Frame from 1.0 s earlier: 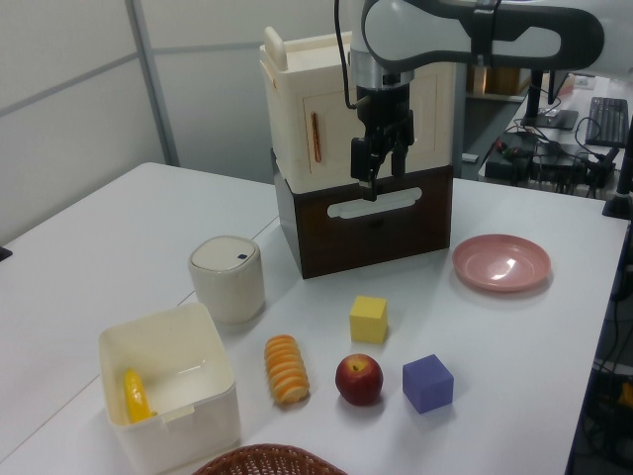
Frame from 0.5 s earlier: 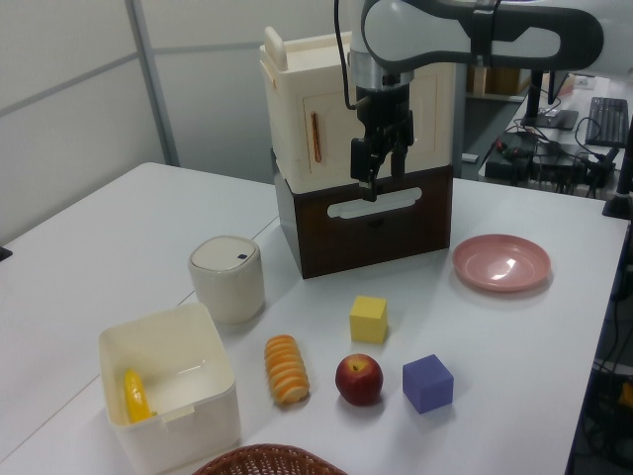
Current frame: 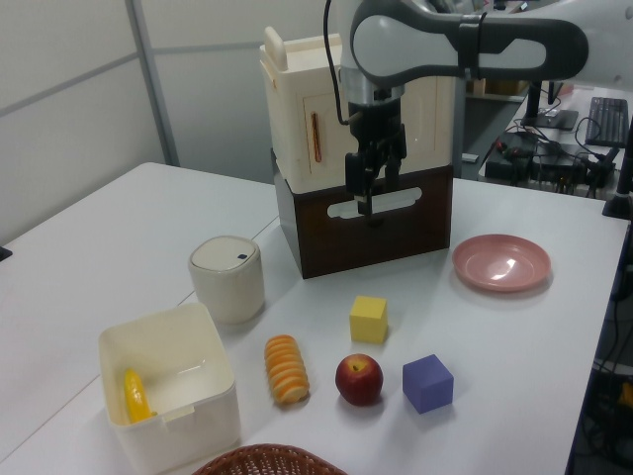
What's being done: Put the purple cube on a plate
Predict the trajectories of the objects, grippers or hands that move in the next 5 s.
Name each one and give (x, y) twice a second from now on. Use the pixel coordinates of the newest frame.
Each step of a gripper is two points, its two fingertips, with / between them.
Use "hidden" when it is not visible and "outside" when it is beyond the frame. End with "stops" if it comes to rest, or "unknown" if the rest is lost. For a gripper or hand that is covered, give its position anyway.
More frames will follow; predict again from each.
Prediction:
purple cube: (427, 383) (427, 383) (427, 383) (427, 383) (427, 383) (427, 383) (426, 381) (424, 377) (428, 353) (444, 304) (468, 262)
gripper: (392, 190)/(367, 213) (388, 195)/(365, 219) (396, 216)/(374, 241) (412, 262)/(395, 292) (425, 300)/(420, 331) (424, 339)/(436, 369) (416, 359)/(430, 390) (419, 366)/(430, 389) (427, 348)/(435, 366) (442, 295)/(445, 312) (470, 250)/(468, 266)

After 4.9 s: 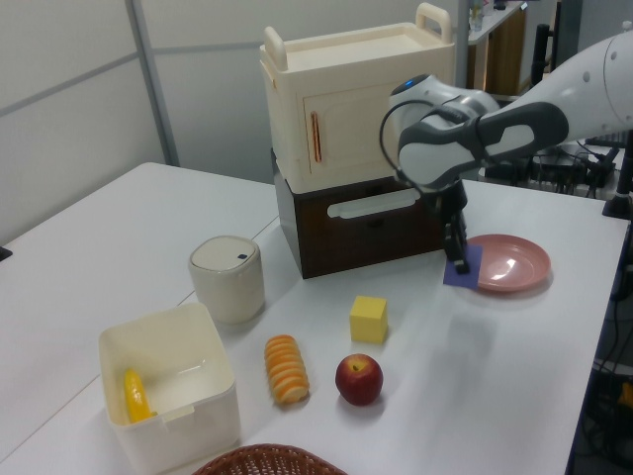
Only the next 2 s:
purple cube: (463, 266) (492, 245) (497, 247) stops
gripper: (465, 257)/(464, 272) (499, 234)/(495, 249) (509, 221)/(502, 244) (493, 208)/(484, 232) (438, 214)/(419, 241)

